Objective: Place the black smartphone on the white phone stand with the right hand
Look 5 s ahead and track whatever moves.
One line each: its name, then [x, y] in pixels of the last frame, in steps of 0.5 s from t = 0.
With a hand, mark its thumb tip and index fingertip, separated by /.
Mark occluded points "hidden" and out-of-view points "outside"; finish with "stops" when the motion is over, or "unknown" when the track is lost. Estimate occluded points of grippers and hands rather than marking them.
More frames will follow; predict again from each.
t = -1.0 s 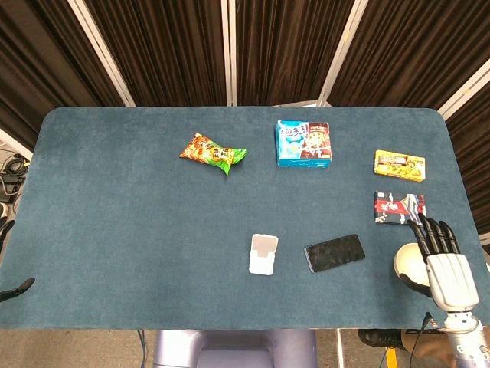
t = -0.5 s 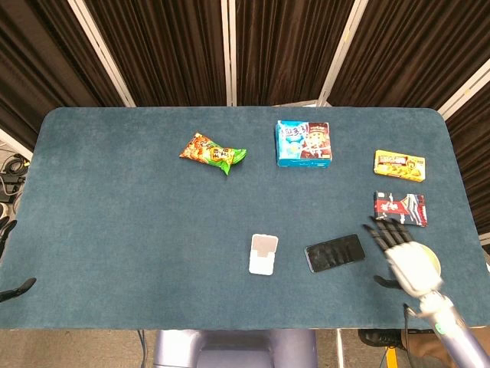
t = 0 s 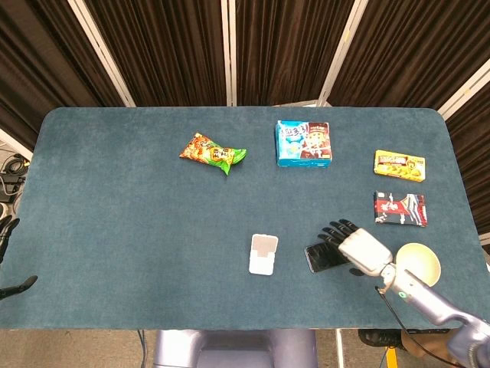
black smartphone: [335, 253] [335, 253] [334, 253] [335, 248] [343, 228] [333, 214] [292, 231] [275, 237] [271, 237] [269, 240] [268, 241]
right robot hand: [350, 271]/[318, 235] [342, 265]/[313, 241] [341, 263]/[315, 241] [343, 258]/[316, 238] [351, 238]/[322, 224] [349, 219]/[310, 211] [311, 227]/[276, 221] [294, 232]/[259, 230] [290, 233]/[255, 231] [287, 235]/[252, 234] [285, 236]/[249, 235]

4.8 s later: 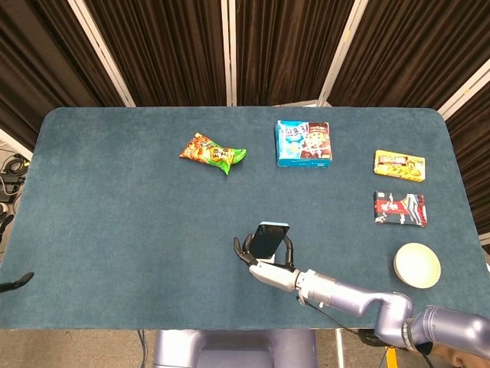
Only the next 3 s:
right robot hand: [286, 236]/[250, 235] [285, 237]/[246, 236] [286, 235]/[243, 235] [289, 235]/[248, 232] [303, 232]/[264, 219] [344, 232]/[317, 198] [377, 238]/[364, 189]

